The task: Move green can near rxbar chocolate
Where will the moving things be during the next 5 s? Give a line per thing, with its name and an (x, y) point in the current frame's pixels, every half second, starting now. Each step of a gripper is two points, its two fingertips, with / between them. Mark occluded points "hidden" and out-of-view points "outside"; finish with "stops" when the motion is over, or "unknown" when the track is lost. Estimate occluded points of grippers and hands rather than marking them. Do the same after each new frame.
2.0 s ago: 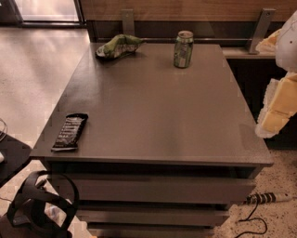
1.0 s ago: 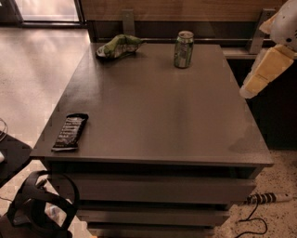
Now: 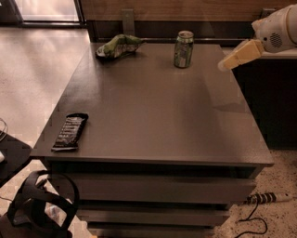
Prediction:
robot gripper with yellow fingers: (221, 66)/(253, 25) (209, 67)/(241, 31) (202, 68)/(234, 36) (197, 63)/(228, 36) (190, 59)/(221, 35) (184, 57)/(214, 34) (178, 55)/(207, 34) (175, 55)/(204, 36) (175, 52)/(194, 38) (176, 49)/(184, 41) (175, 49)/(182, 41)

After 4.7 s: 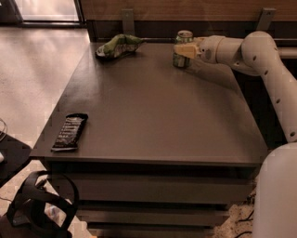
green soda can: (183, 49) (182, 49) (181, 49) (183, 46) (184, 43) (181, 44) (170, 52) (157, 64) (142, 80) (131, 92) (124, 96)
robot gripper with yellow fingers: (176, 49)/(183, 41) (175, 49)/(182, 41) (175, 48)/(181, 40) (176, 45)/(183, 37) (177, 42)/(184, 34) (173, 44)/(180, 34) (162, 53)/(169, 41) (148, 66)/(155, 52) (133, 83)/(140, 67) (121, 95)/(129, 78) (114, 100)/(122, 82)

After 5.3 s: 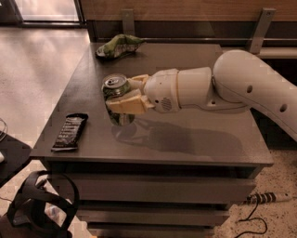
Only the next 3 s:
green soda can: (119, 100) (112, 107) (108, 113) (106, 115) (105, 117) (103, 118) (102, 119)
robot gripper with yellow fingers: (109, 105)/(116, 86) (102, 112)/(109, 92) (98, 119)/(104, 98) (97, 120)/(103, 100) (95, 122)/(101, 101) (94, 124)/(99, 103) (92, 126)/(98, 103)

